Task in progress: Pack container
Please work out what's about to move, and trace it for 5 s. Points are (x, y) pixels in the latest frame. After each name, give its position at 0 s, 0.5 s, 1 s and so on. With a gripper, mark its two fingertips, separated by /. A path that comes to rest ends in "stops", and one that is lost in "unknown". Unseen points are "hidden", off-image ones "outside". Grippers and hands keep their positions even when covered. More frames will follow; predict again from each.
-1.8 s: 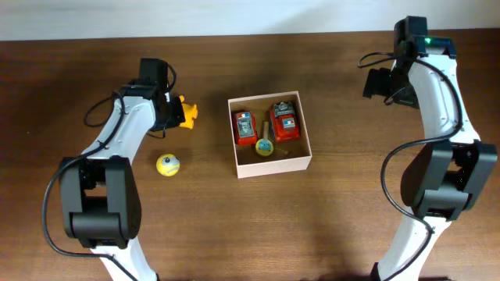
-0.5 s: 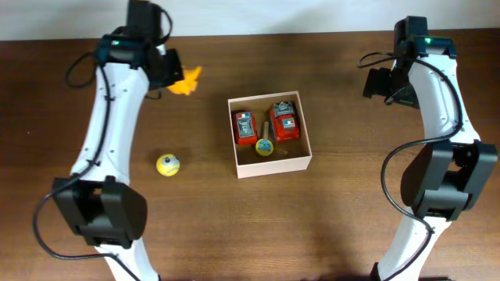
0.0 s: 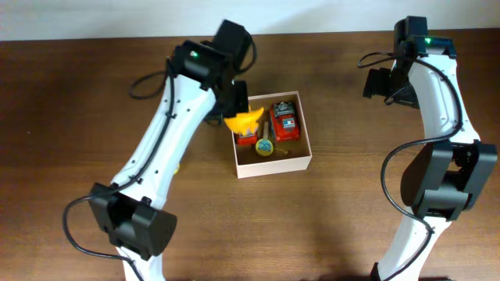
orange toy animal: (244, 121) (266, 133) (274, 137) (283, 142) (292, 147) (291, 145) (292, 145) (290, 147) (286, 149) (280, 151) (279, 151)
robot's left gripper: (230, 114)/(230, 114) (253, 128)/(253, 128) (258, 121)/(258, 121) (276, 134)/(276, 134) (282, 143)/(282, 143) (275, 140)/(287, 136) (276, 134)/(291, 132) (276, 136)/(282, 137) (281, 139)/(287, 140) (282, 146)/(287, 148) (280, 128)/(286, 128)

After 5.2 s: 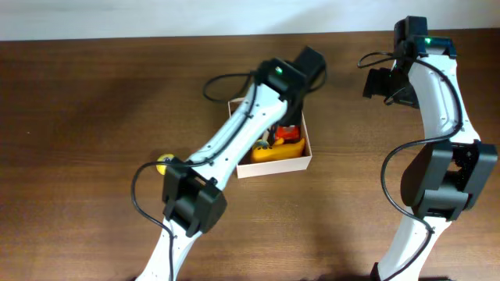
robot's left gripper: (271, 118)/(277, 119) (217, 110)/(229, 109) (145, 87)/(168, 83) (145, 155)/(168, 152) (154, 163)/(178, 160) (158, 163)/(185, 163) (159, 164)/(186, 164) (161, 164)/(184, 164) (160, 164)/(185, 164) (167, 167)/(179, 167) (165, 167)/(178, 167)

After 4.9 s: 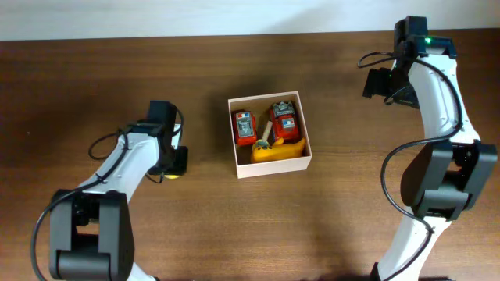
orange toy animal: (279, 151) (279, 151) (279, 151) (279, 151) (280, 151) (275, 156) stops
yellow ball: (172, 168) hidden hidden hidden hidden hidden (237, 158) stops
pale open cardboard box: (270, 134) (270, 134) (269, 135) (269, 135) (269, 136) (264, 140) stops
larger red toy truck: (284, 121) (284, 121) (284, 121) (284, 121) (284, 122) (283, 128) stops
robot's left gripper: (166, 169)/(179, 169) (167, 123)/(182, 123) (226, 130)/(239, 135) (243, 149)/(255, 155) (246, 155)/(258, 160) (237, 147)/(258, 157) (239, 130)/(261, 140) (232, 147)/(249, 155) (233, 153)/(248, 160) stops

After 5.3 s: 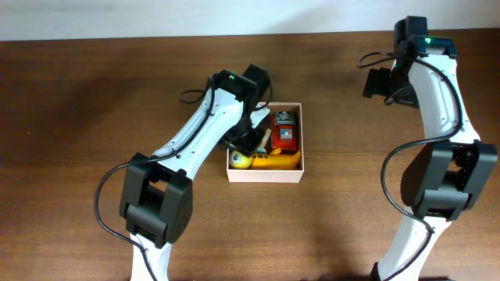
robot's left gripper: (237, 149)/(251, 155) (230, 130)/(252, 140) (148, 75)/(191, 82) (134, 84)/(177, 89) (97, 17)/(148, 17) (42, 32)/(106, 28) (80, 129)/(133, 123) (102, 167)/(149, 162) (114, 180)/(158, 176) stops

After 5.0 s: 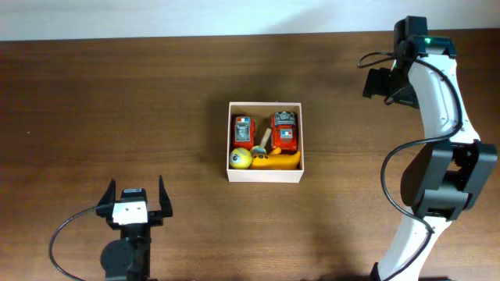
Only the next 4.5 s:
robot's right gripper: (372, 96)/(409, 104) (372, 96)/(409, 104) (357, 54)/(402, 53) (358, 124)/(406, 118) (349, 172)/(391, 165) (343, 182)/(383, 175) stops

